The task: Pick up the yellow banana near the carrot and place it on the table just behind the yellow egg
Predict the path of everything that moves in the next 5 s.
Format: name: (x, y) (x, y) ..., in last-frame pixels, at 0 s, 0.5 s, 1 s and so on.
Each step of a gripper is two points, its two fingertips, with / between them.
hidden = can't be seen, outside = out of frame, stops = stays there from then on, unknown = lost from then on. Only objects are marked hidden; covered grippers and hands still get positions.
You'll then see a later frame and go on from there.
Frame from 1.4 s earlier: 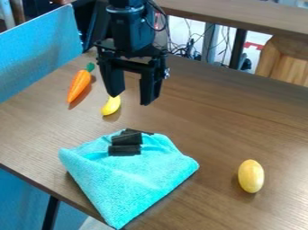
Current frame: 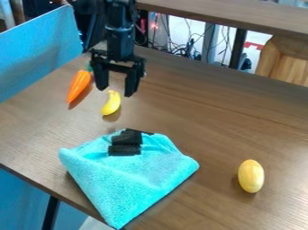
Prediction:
yellow toy banana: (112, 104) (112, 104) (112, 104) (134, 101) (204, 84) (237, 119) (238, 134) (239, 135) stops
black robot gripper: (103, 89)/(128, 96) (99, 99)/(123, 105) (101, 107)/(124, 112) (129, 106)/(143, 109) (198, 88)/(213, 93) (232, 123)/(246, 129) (232, 138)/(247, 145) (220, 118)/(245, 128) (192, 92)/(223, 106) (133, 71)/(163, 84) (70, 59)/(98, 68)

